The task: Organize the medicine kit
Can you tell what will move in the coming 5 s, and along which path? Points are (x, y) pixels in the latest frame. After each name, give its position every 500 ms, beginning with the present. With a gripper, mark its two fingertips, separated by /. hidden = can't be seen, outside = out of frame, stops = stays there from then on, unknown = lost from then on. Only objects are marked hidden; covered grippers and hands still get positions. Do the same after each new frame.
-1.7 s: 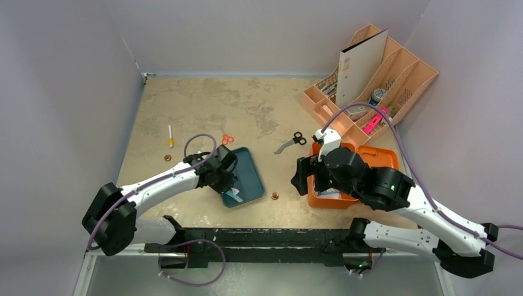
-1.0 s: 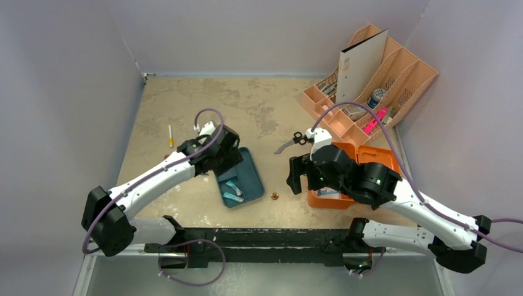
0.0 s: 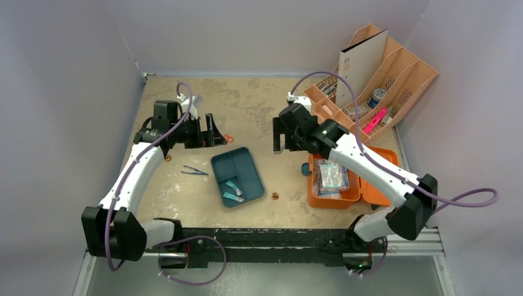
black-handled shears: (291, 143) (291, 143) (291, 143) (291, 143) (291, 143) (291, 143) (290, 142) (284, 142) (278, 144) stops
robot's left gripper: (208, 143)/(226, 141) (197, 154)/(217, 153) stops
robot's right gripper: (277, 144)/(301, 142) (285, 138)/(300, 134) (285, 136)/(296, 131) (285, 133)/(293, 131) (292, 131)/(297, 131) (291, 134)/(296, 134) (294, 134)/(295, 134) (289, 135)/(289, 135) (287, 139)/(287, 139) (284, 130)/(288, 131) (281, 129)/(286, 128)

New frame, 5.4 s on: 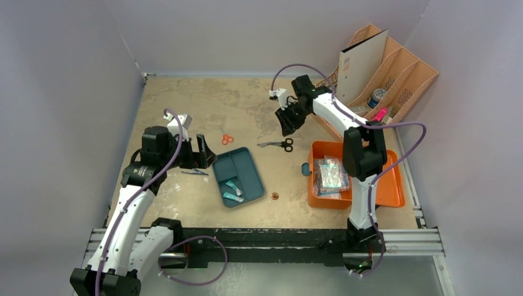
black-handled shears: (277, 145) (277, 145) (277, 145) (275, 145) (274, 143) (271, 147) (273, 150) (273, 150) (273, 151) (265, 154) (247, 165)
robot's right gripper: (283, 135)/(287, 131) (286, 142)/(289, 136) (284, 148)/(285, 141) (285, 149)/(286, 142) (286, 146)/(286, 144) (281, 151)/(282, 150) (283, 157)/(284, 156) (282, 158)/(283, 158) (280, 158)/(282, 158) (275, 159)/(277, 159) (248, 171)/(250, 170)

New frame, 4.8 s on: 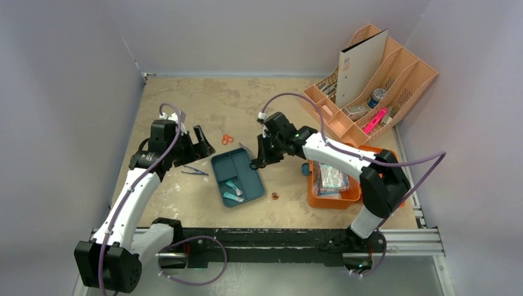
black-handled shears: (252, 158) (238, 179) (234, 186) (234, 186) (234, 186) (237, 187) (240, 189) (241, 191) (246, 187) (250, 185) (252, 183)
robot's left gripper: (193, 157)/(214, 150) (186, 159)/(208, 152) (198, 161)/(215, 155) (192, 162)/(209, 154) (195, 165)/(207, 155) (199, 165)/(209, 157) (201, 166)/(210, 158) (206, 167)/(212, 161) (208, 169)/(213, 163) (210, 168)/(214, 164) (211, 165)/(214, 162)
robot's right gripper: (257, 165)/(259, 164) (247, 173)/(247, 173) (236, 177)/(241, 176) (229, 171)/(238, 167) (231, 172)/(240, 168) (234, 170)/(237, 168) (234, 171)/(237, 170) (235, 172)/(237, 171) (239, 168)/(241, 167) (239, 161)/(241, 160) (242, 169)/(244, 168)

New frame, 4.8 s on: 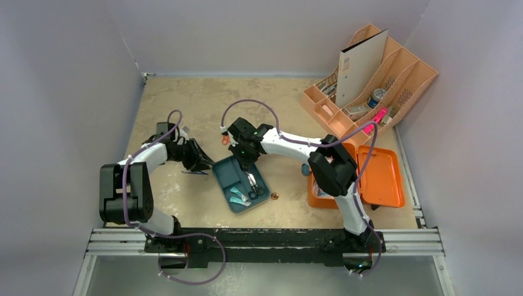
robot's left gripper: (211, 166)/(214, 163) (211, 161)/(214, 158) (205, 150)/(211, 145) (204, 144)/(208, 142) (218, 132)/(219, 132) (225, 141)/(226, 141) (226, 137)/(227, 137) (223, 131)/(224, 130) (224, 129)/(224, 129) (227, 134)/(228, 134) (221, 124)/(222, 123)
robot's right gripper: (243, 168)/(244, 167) (240, 165)/(243, 163) (239, 162)/(245, 158) (240, 149)/(245, 146) (246, 141)/(252, 138) (247, 137)/(253, 135) (245, 134)/(251, 133) (237, 131)/(243, 129) stops

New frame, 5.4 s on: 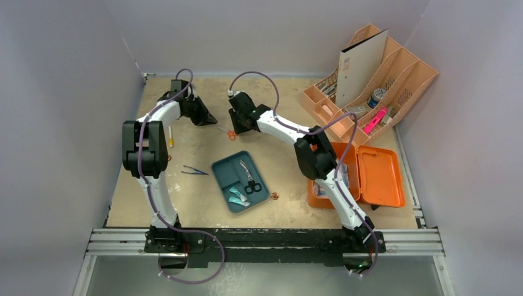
small orange scissors: (229, 134) (232, 136) (247, 147) (251, 146) stops
robot's left gripper: (216, 122)/(217, 121) (218, 127)/(219, 126) (229, 133)/(229, 133) (231, 132)/(233, 130) (236, 131)/(237, 131) (241, 137)/(242, 136) stops
robot's right gripper: (236, 131)/(241, 129) (241, 133)/(241, 133) (255, 142)/(255, 142) (262, 137)/(262, 137) (259, 138)/(261, 137) (259, 138)/(263, 137) (257, 138)/(261, 137) (258, 141)/(262, 140) (258, 147)/(263, 147) (255, 146)/(260, 144) (255, 149)/(257, 145)

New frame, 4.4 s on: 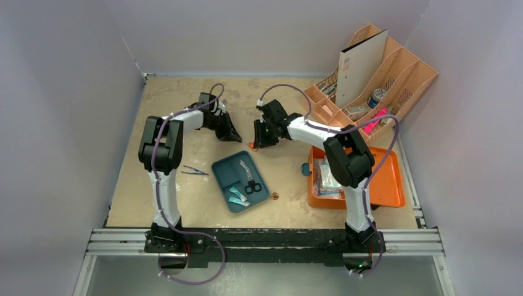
robot's left gripper: (240, 140)/(241, 139) (241, 139)/(241, 139) (241, 139)/(242, 139) (242, 139)/(242, 139) (242, 139)/(242, 139) (242, 139)/(243, 139) (242, 139)/(243, 137) (238, 131)/(243, 127) (233, 132)/(239, 128) (237, 134)/(237, 133) (236, 137)/(238, 136)

